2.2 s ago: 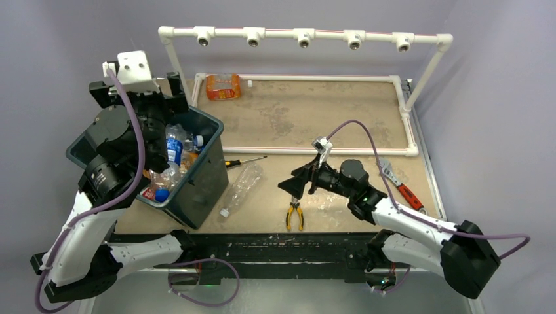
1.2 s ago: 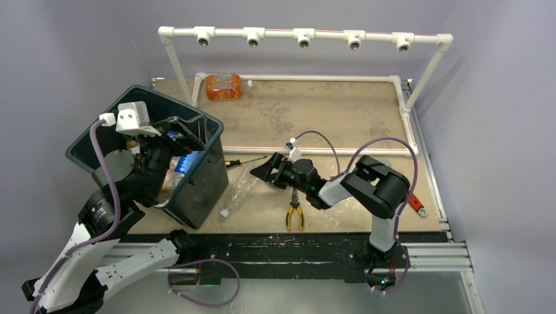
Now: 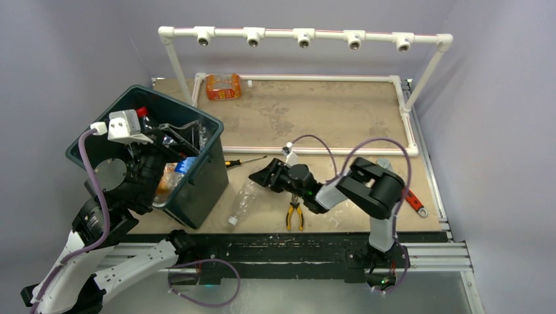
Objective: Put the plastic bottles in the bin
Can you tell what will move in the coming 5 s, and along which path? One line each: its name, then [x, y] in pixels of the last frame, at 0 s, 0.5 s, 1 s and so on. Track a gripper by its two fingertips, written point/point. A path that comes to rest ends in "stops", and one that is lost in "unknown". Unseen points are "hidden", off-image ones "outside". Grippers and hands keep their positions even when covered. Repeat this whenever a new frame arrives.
clear plastic bottle: [247, 197] [296, 167] [331, 164] [320, 169] [319, 166] [317, 158] [274, 114] [186, 62] [140, 77] [133, 105] [139, 128]
robot's left gripper: [168, 124]/[200, 120] [193, 105]/[220, 110] [293, 120]/[304, 146] [310, 149]/[312, 182] [322, 161]/[323, 191] [324, 167]/[325, 185] [299, 125]/[309, 140] [178, 67]/[202, 66] [134, 93]/[153, 87] [126, 125]/[155, 110] [128, 113]/[162, 97]
robot's right gripper: [250, 175]/[259, 179] [307, 149]/[315, 143] [335, 147]/[349, 135] [317, 154]/[330, 140] [317, 155]/[327, 138] [318, 156]/[329, 137] [327, 164]/[341, 136] [314, 165]/[331, 143] [294, 163]/[313, 147] [285, 161]/[305, 149] [280, 157]/[301, 148]

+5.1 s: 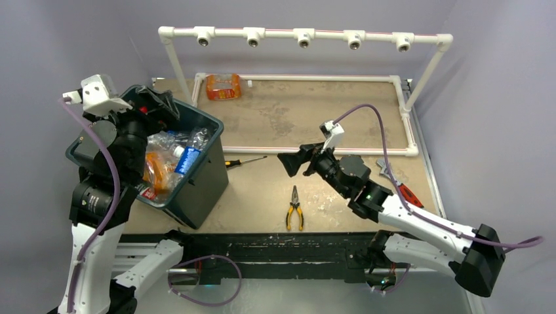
robot's left gripper: [137, 103]/[170, 90] [154, 105]/[185, 98] [142, 113]/[173, 102] [139, 112]/[168, 101] [131, 102]/[163, 92] [120, 125]/[152, 112] [95, 150]/[122, 132] [98, 159]/[125, 141] [96, 164]/[122, 146] [96, 168]/[122, 150] [101, 167]/[127, 150]
robot's right gripper: [280, 153]/[301, 145] [284, 124]/[300, 131] [261, 95]/[272, 104] [252, 81]/[258, 93] [254, 92]/[264, 103] [257, 106]/[272, 113] [237, 116]/[262, 113] [219, 141]/[246, 134] [210, 119]/[239, 114] [201, 132]/[227, 125] [206, 128]/[210, 127]

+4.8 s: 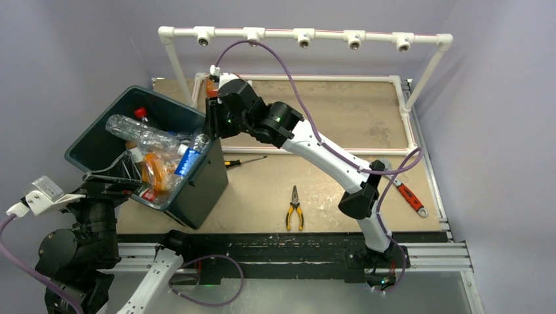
clear plastic bottle: [144, 134] [146, 154] [192, 140] [230, 130] [242, 130] [252, 133] [258, 137] [264, 142] [290, 147] [319, 153] [325, 153]
dark green bin: [154, 155] [155, 167] [203, 149] [241, 136] [251, 136] [260, 137] [270, 139] [280, 141] [305, 150] [332, 159] [340, 158]
robot's left gripper: [101, 167]/[127, 150] [98, 167]/[124, 150] [96, 161]/[122, 145] [121, 151]/[147, 137] [156, 124]/[188, 118] [192, 113]/[218, 117] [211, 116]/[214, 117] [228, 117]/[231, 117] [281, 142]/[285, 144] [298, 134]/[302, 135] [282, 130]/[287, 131]
robot's right gripper: [205, 129]/[215, 126] [210, 130]/[217, 129] [264, 107]/[271, 106] [293, 105]/[300, 104] [313, 114]/[320, 113] [315, 115]/[322, 114] [318, 117]/[325, 116] [339, 113]/[346, 112] [387, 138]/[396, 138] [399, 137]/[410, 138] [383, 127]/[395, 128]

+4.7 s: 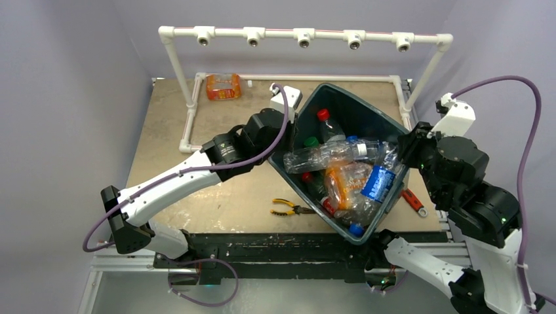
clear plastic bottle: [328, 155] [323, 153] [317, 150] [323, 151] [330, 154] [319, 151] [309, 146] [301, 142] [312, 144] [314, 145] [288, 153]
dark green bin: [341, 162] [339, 156] [337, 150] [340, 151] [346, 156] [337, 150] [327, 145] [319, 141] [328, 142] [331, 140] [308, 148]
robot's left gripper: [296, 132]/[300, 134] [280, 129]/[285, 130] [285, 128]/[290, 130] [290, 132]/[299, 135] [297, 136]/[301, 137] [287, 134]/[291, 136] [270, 132]/[274, 133] [265, 125]/[269, 126] [272, 128]/[275, 129] [279, 135]/[283, 135] [245, 139]/[249, 140]
robot's right gripper: [395, 134]/[406, 135] [380, 123]/[393, 125] [370, 115]/[400, 121] [374, 115]/[408, 122] [385, 117]/[421, 125] [373, 113]/[407, 119] [350, 104]/[382, 108] [352, 103]/[385, 106] [359, 90]/[393, 95] [362, 76]/[397, 84] [337, 93]/[356, 98]

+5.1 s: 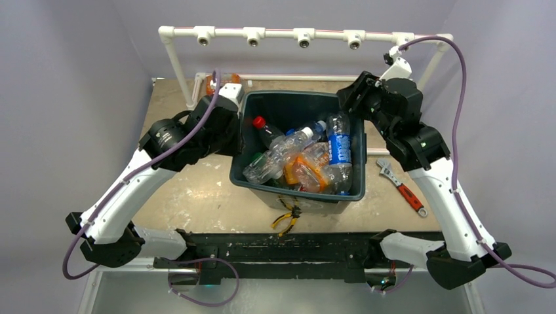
clear plastic bottle: [278, 156] [287, 148] [286, 144] [286, 142] [287, 144] [288, 146] [297, 147] [310, 153] [322, 159] [322, 161] [310, 161]
dark green bin: [299, 151] [307, 148] [305, 147] [304, 147] [306, 148] [306, 149] [315, 151] [327, 156] [339, 161] [340, 163] [329, 164]
yellow-handled pliers: [290, 217] [289, 218] [287, 221] [286, 223] [286, 223] [286, 223] [287, 223] [287, 223] [287, 222] [284, 225] [278, 230]
robot's left gripper: [242, 143]/[246, 144] [254, 129]/[274, 133] [260, 118]/[264, 119] [249, 118]/[254, 119] [253, 120]/[257, 121] [252, 121]/[256, 122] [269, 117]/[273, 118] [304, 115]/[309, 117] [298, 122]/[302, 123] [285, 141]/[290, 142] [238, 139]/[243, 139]
robot's right gripper: [335, 94]/[352, 98] [333, 97]/[362, 102] [342, 108]/[373, 113] [336, 103]/[366, 107] [346, 98]/[377, 104] [354, 80]/[384, 91] [349, 88]/[378, 95] [361, 99]/[389, 106] [359, 101]/[387, 107] stops

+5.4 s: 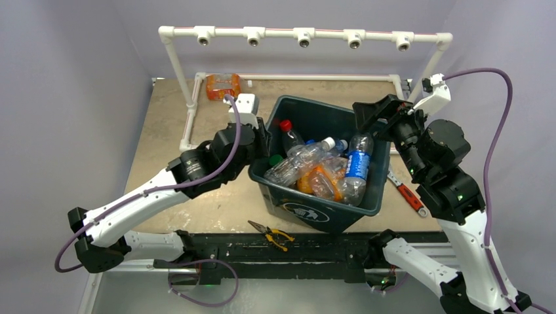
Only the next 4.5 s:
orange-label plastic bottle: [227, 86] [227, 86] [227, 86] [227, 86] [226, 84] [225, 84] [220, 91] [209, 101] [180, 69] [325, 108]
robot's left gripper: [266, 134]/[271, 135] [242, 131]/[273, 131] [211, 142]/[233, 129] [227, 123]/[235, 105] [234, 97]/[238, 80] [236, 89]/[237, 78] [232, 100]/[232, 93] [221, 110]/[223, 102] [198, 82]/[203, 77] [330, 125]/[343, 133]
robot's right gripper: [356, 102]/[384, 108] [355, 107]/[382, 111] [363, 112]/[390, 115] [361, 117]/[387, 120] [367, 119]/[396, 122] [373, 118]/[403, 123] [376, 122]/[405, 127] [384, 126]/[412, 131] [373, 127]/[400, 128] [394, 132]/[419, 135]

